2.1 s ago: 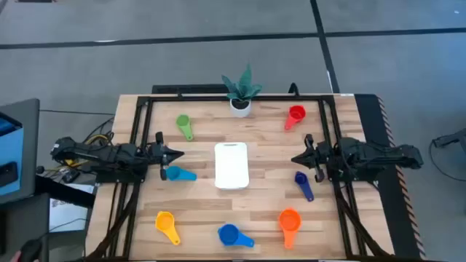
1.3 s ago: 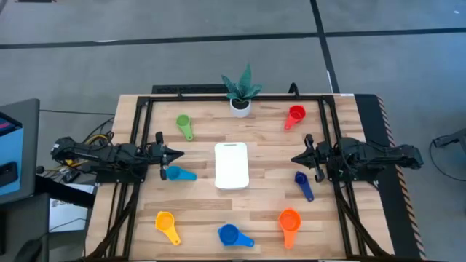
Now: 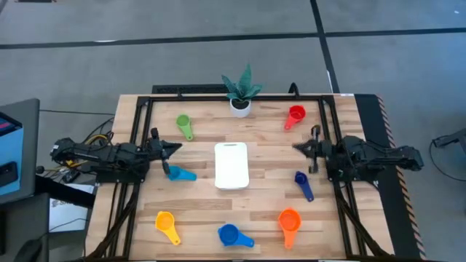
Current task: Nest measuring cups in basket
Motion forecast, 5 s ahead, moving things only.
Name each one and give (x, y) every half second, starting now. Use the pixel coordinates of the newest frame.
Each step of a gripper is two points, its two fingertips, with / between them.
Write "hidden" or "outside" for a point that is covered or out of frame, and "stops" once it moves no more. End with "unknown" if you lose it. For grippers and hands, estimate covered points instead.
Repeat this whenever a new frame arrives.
robot's left gripper: (182, 144)/(182, 144) (176, 129)/(176, 129) (164, 115)/(164, 115) (168, 117)/(168, 117) (183, 135)/(184, 138) (186, 142)/(187, 145) (194, 150)/(195, 154) (228, 157)/(230, 162) (263, 179)/(263, 184) (279, 195)/(279, 200) (286, 207)/(286, 213)
robot's right gripper: (292, 143)/(292, 142) (296, 126)/(297, 126) (298, 125)/(301, 124) (293, 121)/(299, 118) (288, 161)/(291, 156) (295, 185)/(299, 180) (296, 185)/(301, 179) (297, 194)/(302, 188) (303, 199)/(308, 194) (308, 199)/(312, 195) (310, 194)/(315, 189)

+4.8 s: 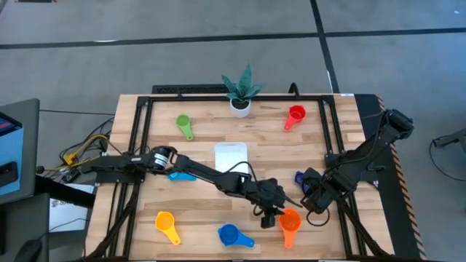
orange measuring cup: (290, 226) (290, 226) (289, 223) (286, 222) (280, 221) (276, 211) (272, 176) (269, 141) (267, 136) (266, 140) (262, 143)
robot's left gripper: (285, 208)/(285, 213) (287, 205)/(287, 215) (283, 204)/(284, 213) (283, 206)/(283, 211) (283, 208)/(283, 209) (280, 196)/(280, 196) (281, 171)/(281, 171) (271, 126)/(271, 126) (266, 124)/(266, 124) (264, 131)/(264, 131) (262, 131)/(262, 134)
robot's right gripper: (311, 194)/(314, 189) (309, 195)/(316, 188) (309, 195)/(316, 189) (309, 195)/(316, 189) (309, 195)/(316, 189) (308, 193)/(314, 188) (307, 185)/(312, 182) (305, 175)/(309, 173) (294, 165)/(298, 163) (293, 159)/(297, 157) (293, 158)/(297, 156)

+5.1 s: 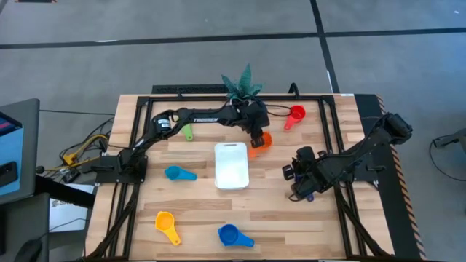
robot's left gripper: (262, 130)/(263, 134) (265, 126)/(266, 132) (275, 127)/(276, 133) (268, 131)/(269, 138) (257, 129)/(258, 136) (266, 118)/(267, 125) (277, 115)/(279, 122) (284, 118)/(287, 124) (280, 119)/(284, 126) (272, 125)/(273, 129) (244, 126)/(246, 130)
robot's right gripper: (293, 157)/(297, 156) (295, 155)/(300, 154) (311, 138)/(316, 136) (304, 136)/(308, 135) (306, 122)/(311, 121) (306, 116)/(311, 116) (310, 115)/(315, 114) (310, 124)/(315, 123) (306, 122)/(310, 122) (303, 115)/(309, 116) (301, 112)/(306, 113)

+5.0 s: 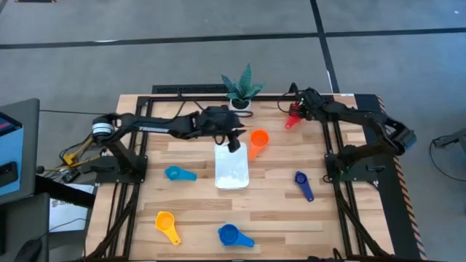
red measuring cup: (295, 116) (296, 119) (293, 119) (286, 125) (279, 132) (274, 135) (278, 128) (277, 124) (275, 124) (266, 130) (270, 138)
robot's left gripper: (244, 126)/(246, 130) (241, 130)/(243, 135) (240, 131)/(242, 136) (247, 126)/(249, 131) (258, 129)/(258, 135) (266, 128)/(267, 137) (266, 135)/(267, 143) (271, 138)/(272, 145) (270, 141)/(270, 142) (260, 146)/(260, 146) (268, 153)/(268, 153)
robot's right gripper: (301, 112)/(306, 113) (302, 113)/(306, 113) (300, 115)/(301, 115) (292, 115)/(292, 115) (287, 125)/(288, 125) (282, 128)/(282, 128) (290, 120)/(291, 120) (288, 117)/(289, 117) (286, 118)/(288, 117) (288, 123)/(295, 120) (287, 128)/(295, 124)

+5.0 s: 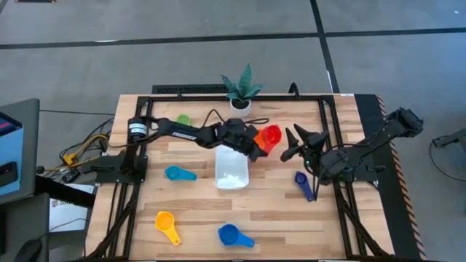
red measuring cup: (270, 138) (269, 143) (265, 153) (263, 151) (263, 142) (263, 132) (264, 134) (264, 136) (265, 138) (263, 141) (261, 142)
white rectangular basket: (232, 166) (237, 162) (238, 159) (235, 159) (229, 159) (223, 159) stops
robot's left gripper: (268, 153)/(268, 153) (263, 154)/(263, 154) (262, 172)/(262, 172) (246, 180)/(246, 180) (264, 154)/(264, 154) (261, 149)/(261, 149) (255, 144)/(255, 144) (260, 152)/(260, 152) (261, 151)/(261, 151) (259, 149)/(264, 153) (240, 131)/(243, 139)
robot's right gripper: (287, 128)/(295, 124) (287, 129)/(295, 125) (287, 129)/(295, 126) (287, 131)/(295, 127) (288, 130)/(295, 126) (288, 130)/(295, 127) (288, 130)/(295, 127) (288, 132)/(295, 128) (287, 132)/(295, 128) (287, 132)/(295, 128) (287, 140)/(294, 135)

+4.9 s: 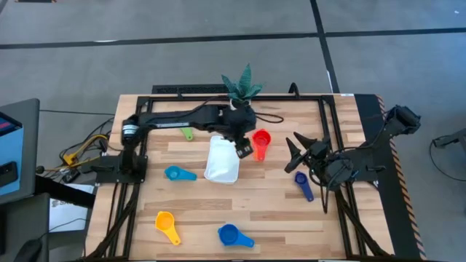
robot's left gripper: (244, 135)/(248, 143) (222, 136)/(225, 141) (196, 134)/(198, 137) (191, 137)/(194, 140) (191, 138)/(193, 141) (187, 130)/(190, 132) (191, 125)/(194, 127) (219, 176)/(220, 180) (234, 209)/(234, 214) (228, 215)/(228, 219) (225, 215)/(225, 226)
robot's right gripper: (287, 138)/(295, 132) (276, 146)/(279, 144) (271, 158)/(271, 158) (262, 157)/(262, 157) (261, 162)/(261, 162) (257, 167)/(258, 167) (261, 161)/(262, 159) (262, 166)/(263, 165) (261, 175)/(262, 172) stops

